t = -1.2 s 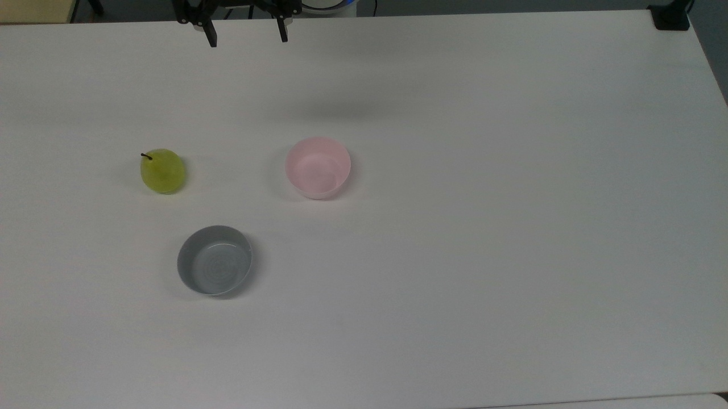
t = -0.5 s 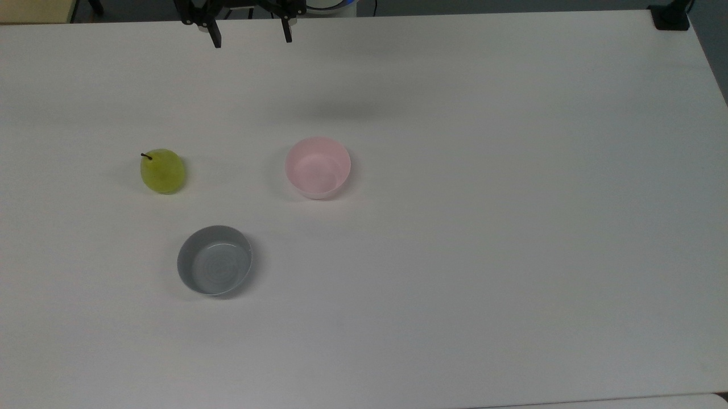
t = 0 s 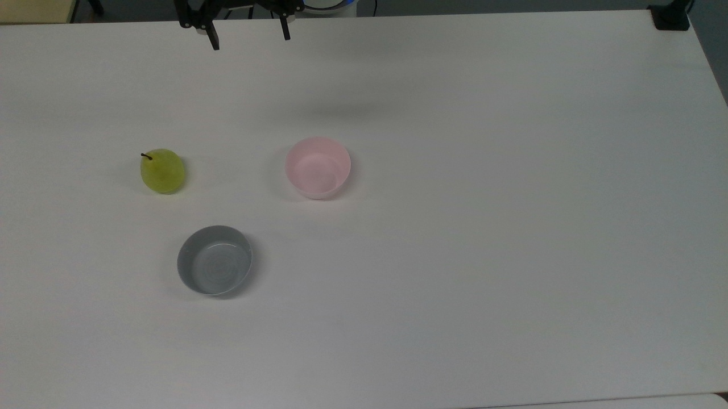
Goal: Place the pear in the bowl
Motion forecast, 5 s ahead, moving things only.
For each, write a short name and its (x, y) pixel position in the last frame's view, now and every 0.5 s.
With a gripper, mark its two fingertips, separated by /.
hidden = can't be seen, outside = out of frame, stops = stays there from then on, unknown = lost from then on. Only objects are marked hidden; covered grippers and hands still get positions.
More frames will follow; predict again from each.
green pear: (163, 172) (163, 172) (163, 172) (163, 172) (163, 172) (163, 172) (165, 173) (162, 163) (179, 114) (203, 61) (265, 42)
gripper: (220, 45)/(285, 36) (194, 44)/(257, 26) (133, 32)/(196, 15) (82, 60)/(144, 47) (107, 122)/(162, 115) (122, 158)/(175, 154) (145, 171)/(183, 168) (141, 165)/(179, 163) (150, 115)/(191, 109) (180, 61)/(224, 54) (245, 41)/(292, 34)

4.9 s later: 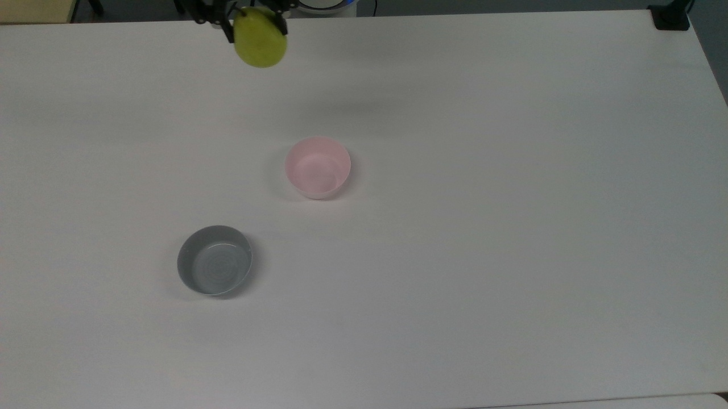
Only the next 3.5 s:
green pear: (259, 38) (307, 81) (315, 124) (315, 157) (316, 166) stops
gripper: (239, 39)/(286, 32) (286, 82)/(330, 75) (296, 122)/(335, 116) (296, 157)/(333, 152) (297, 165)/(335, 160) (288, 163)/(338, 159) (265, 116)/(322, 113) (226, 43)/(289, 44)

